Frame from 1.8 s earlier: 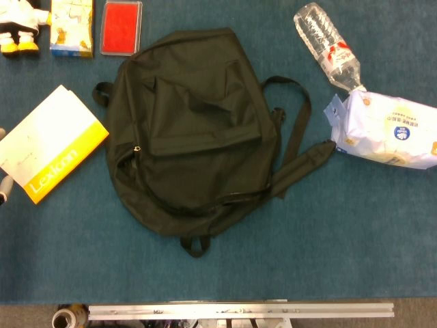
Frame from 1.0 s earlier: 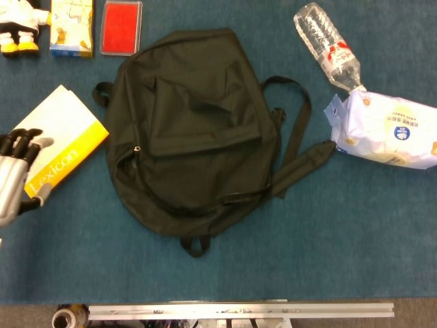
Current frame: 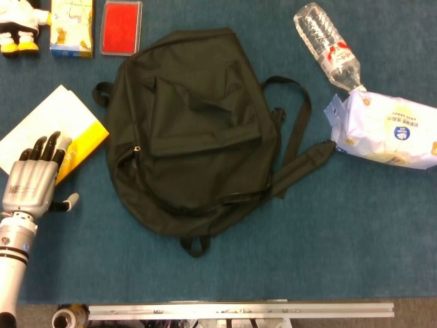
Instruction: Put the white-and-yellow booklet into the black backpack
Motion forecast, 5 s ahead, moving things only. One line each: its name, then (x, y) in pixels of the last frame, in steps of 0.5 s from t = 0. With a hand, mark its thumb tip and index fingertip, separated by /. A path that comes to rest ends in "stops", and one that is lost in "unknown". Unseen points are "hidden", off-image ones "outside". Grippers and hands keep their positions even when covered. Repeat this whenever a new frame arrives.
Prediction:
white-and-yellow booklet: (49, 143) (49, 143) (42, 140) (42, 140) (42, 140) (41, 139) (37, 132) (25, 119) (16, 111) (14, 110) (11, 104)
left robot hand: (77, 195)/(70, 139) (57, 192)/(54, 137) (23, 188)/(12, 133) (67, 183)/(61, 128) (63, 177)/(57, 123) (62, 174)/(55, 123) (57, 165)/(50, 118) (40, 146)/(36, 118) (26, 137)/(20, 119) (23, 134)/(17, 124) (21, 127)/(15, 120)

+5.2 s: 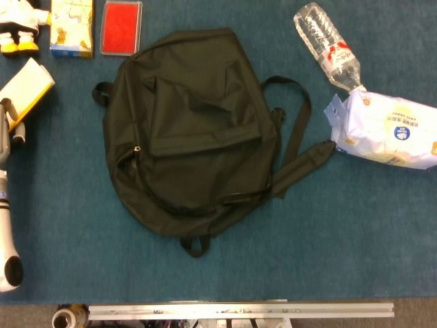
white-and-yellow booklet: (10, 100) (16, 89) (50, 99) (69, 116) (70, 124) (65, 123) (60, 121) (58, 119) (62, 120) (72, 127) (98, 138)
left robot hand: (20, 123)/(15, 117) (12, 113)/(7, 106) (35, 129)/(31, 120) (50, 145)/(47, 136) (51, 154)/(48, 145) (44, 153)/(41, 145) (40, 151)/(36, 144) (36, 148)/(34, 141) (38, 151)/(34, 143) (44, 155)/(42, 148) (70, 164)/(68, 155)
right robot hand: outside outside (398, 156)/(392, 112) (300, 190)/(280, 146) (246, 212)/(223, 173) (220, 200)/(203, 166) (214, 175)/(201, 149) (204, 140)/(196, 132) (218, 99)/(214, 88) (221, 76)/(219, 64) (213, 68)/(211, 56)

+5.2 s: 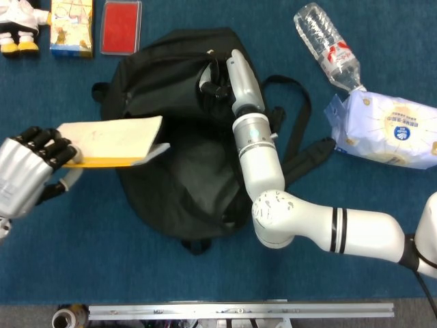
white-and-yellow booklet: (108, 142) (122, 144) (146, 145) (161, 139) (161, 139) (164, 146) (178, 150) (175, 139) (174, 134) (178, 126) (180, 122)
black backpack: (188, 132) (185, 131) (184, 130) (183, 129) (182, 128) (181, 126) stops
red pad in clear case: (121, 27) (120, 26) (119, 25) (119, 23) (118, 22) (117, 19) stops
left robot hand: (80, 167)/(79, 159) (110, 170)/(109, 161) (131, 168)/(130, 159) (147, 164)/(147, 154) (155, 167)/(156, 157) (160, 176)/(161, 167) (172, 175)/(175, 169) (172, 163)/(175, 155) (172, 158)/(174, 148) (177, 150)/(178, 139) (179, 143)/(180, 133)
right robot hand: (210, 65)/(208, 53) (204, 57)/(201, 45) (201, 55)/(201, 42) (200, 54)/(201, 42) (200, 54)/(200, 43) (199, 56)/(199, 44) (196, 59)/(196, 47) stops

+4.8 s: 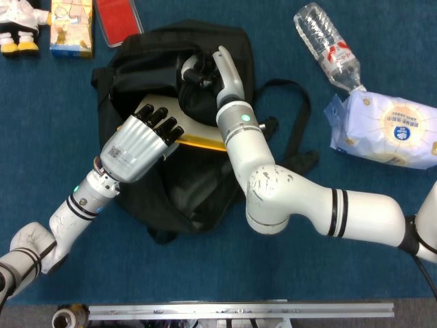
white-and-yellow booklet: (180, 120) (182, 124) (190, 126) (192, 122) (188, 123) (186, 128) (186, 130) (186, 131) (186, 131) (186, 131) hidden
black backpack: (179, 125) (179, 125) (181, 122) (182, 118) (183, 116) (183, 116) (184, 116) (184, 117) stops
left robot hand: (179, 142)/(180, 132) (180, 146)/(181, 135) (188, 149)/(190, 138) (191, 144)/(193, 132) (180, 144)/(181, 129) (159, 147)/(159, 128) (123, 150)/(123, 126) (87, 150)/(85, 122) (53, 165)/(47, 114) (53, 169)/(48, 118) (55, 169)/(50, 117)
right robot hand: (195, 56)/(196, 45) (194, 55)/(195, 44) (192, 56)/(193, 45) (190, 58)/(191, 47) (191, 57)/(191, 47) (192, 57)/(192, 47) (192, 61)/(191, 50) (197, 66)/(195, 56) (191, 96)/(184, 81) (163, 150)/(150, 106) (170, 161)/(161, 102)

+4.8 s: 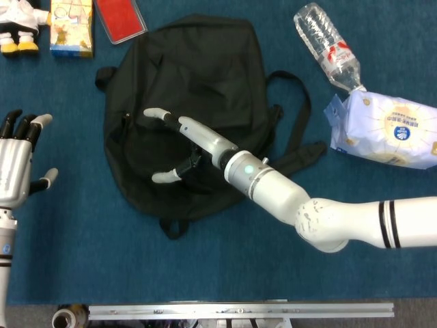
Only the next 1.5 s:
left robot hand: (57, 170)/(51, 118) (53, 166)/(47, 115) (48, 163)/(41, 113) (41, 163)/(32, 114)
right robot hand: (153, 178)/(144, 112) (204, 127)/(194, 83) (283, 93)/(275, 69) (399, 102)/(393, 91)

